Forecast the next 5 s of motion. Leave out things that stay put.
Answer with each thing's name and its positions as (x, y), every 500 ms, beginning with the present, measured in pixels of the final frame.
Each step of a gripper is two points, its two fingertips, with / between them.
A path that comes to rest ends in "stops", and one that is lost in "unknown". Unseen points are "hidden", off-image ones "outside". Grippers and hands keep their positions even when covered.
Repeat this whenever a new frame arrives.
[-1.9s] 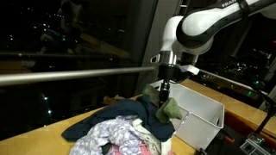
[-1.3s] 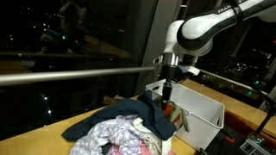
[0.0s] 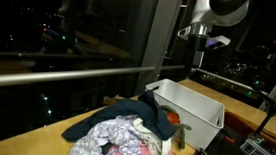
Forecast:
red radish plush with green leaves: (173, 121) (173, 121) (173, 121) (173, 121) (175, 125) (175, 127) (174, 131) (173, 134) stops
navy garment: (124, 117) (124, 117) (124, 117) (124, 117) (122, 120) (116, 125) (110, 127) (108, 129) (107, 128) (115, 114) (140, 79)
lilac patterned garment: (110, 137) (110, 137) (110, 137) (110, 137) (108, 139) (101, 145) (94, 147) (89, 149) (89, 147) (95, 132) (120, 97)
cream knit cloth: (153, 138) (153, 138) (153, 138) (153, 138) (152, 140) (151, 144) (147, 145) (145, 147) (142, 147) (143, 134) (155, 104)
pink garment: (129, 149) (129, 149) (129, 149) (129, 149) (129, 149) (128, 151) (126, 152) (124, 152) hidden (122, 148) (122, 146)
gripper: (186, 75)/(190, 78) (186, 75)/(190, 78) (178, 84)/(183, 88) (149, 93)/(151, 105) (131, 113)/(130, 129) (125, 133)/(124, 151) (119, 141)/(117, 153) (114, 148)/(114, 149) (113, 144)/(113, 144) (117, 116)/(117, 116) (141, 74)/(141, 74)

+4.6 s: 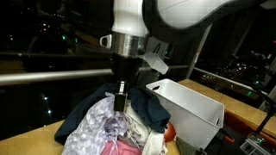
navy garment: (116, 110) (146, 71) (176, 55) (206, 41) (228, 28) (226, 21) (224, 14) (220, 11) (213, 18) (202, 35) (191, 59)
lilac patterned garment: (96, 128) (126, 89) (154, 72) (182, 57) (202, 45) (202, 37) (202, 30) (201, 27) (195, 34) (184, 48) (174, 67)
cream knit cloth: (143, 131) (158, 97) (183, 82) (208, 68) (227, 56) (227, 46) (227, 37) (224, 33) (217, 41) (206, 56) (195, 75)
gripper: (120, 108)/(120, 108) (148, 67)/(148, 67) (183, 46)/(183, 46) (213, 34)/(213, 34) (224, 24)/(224, 24) (228, 5)/(228, 5) outside (223, 4)/(223, 4) (217, 9)/(217, 9) (201, 29)/(201, 29) (189, 51)/(189, 51)

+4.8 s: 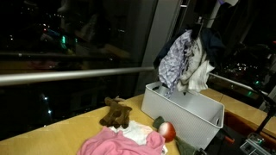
navy garment: (192, 52) (189, 70) (192, 81) (195, 92) (197, 103) (196, 111) stops
lilac patterned garment: (175, 62) (172, 76) (177, 84) (182, 92) (186, 99) hidden hidden hidden hidden hidden hidden
cream knit cloth: (195, 69) (193, 84) (195, 92) (198, 99) (199, 106) (190, 112) (190, 112) (190, 112) (190, 112) (190, 112) hidden
gripper: (193, 43)/(193, 43) (188, 60)/(188, 60) (191, 75)/(191, 75) (193, 84)/(193, 84) (195, 85)/(196, 88) (194, 77)/(195, 84) (183, 75)/(184, 84) (161, 86)/(163, 98) (148, 103)/(148, 118) (139, 123)/(138, 142) (137, 134)/(136, 153)

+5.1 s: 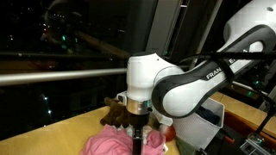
pink garment: (122, 145) (122, 144) (122, 144) (124, 143) (143, 117) (166, 83) (190, 59) (194, 68) (192, 87) (189, 104) (188, 103)
brown moose plush: (116, 112) (116, 112) (116, 112) (117, 112) (122, 110) (125, 110) stops
gripper: (137, 134)/(136, 153) (137, 140)/outside (136, 147)/outside (137, 147)/(137, 150) (152, 113)/(152, 115) (176, 74)/(176, 75) (200, 49)/(200, 50) (202, 59)/(202, 60) (201, 72)/(200, 73) (197, 75)/(196, 79) (193, 73)/(193, 80)

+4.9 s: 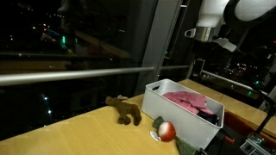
red radish plush with green leaves: (172, 135) (172, 135) (172, 135) (172, 135) (172, 135) (172, 135) (172, 135) (171, 132) (169, 122) (175, 86) (181, 85)
gripper: (194, 73)/(194, 80) (185, 77)/(185, 86) (173, 85)/(175, 96) (162, 96)/(165, 111) (155, 106)/(160, 123) (155, 118)/(160, 134) (161, 125)/(166, 140) (163, 130)/(165, 136) (160, 115)/(160, 117) (169, 73)/(170, 75) (185, 57)/(185, 59)

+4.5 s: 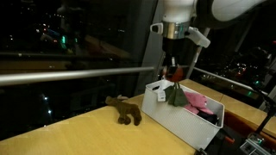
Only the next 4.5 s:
red radish plush with green leaves: (174, 86) (181, 85) (187, 84) (181, 99) (178, 101) stops
brown moose plush: (125, 110) (125, 110) (125, 110) (125, 110) (125, 110) (125, 110) (125, 110) (125, 110) (124, 111) (119, 114)
gripper: (168, 75)/(168, 77) (185, 56)/(185, 58) (183, 72)/(184, 77) (180, 67)/(182, 77) (166, 59)/(168, 70) (145, 64)/(145, 76) (133, 79)/(133, 89) (129, 93)/(129, 104) (127, 109)/(127, 118) (123, 114)/(123, 118)

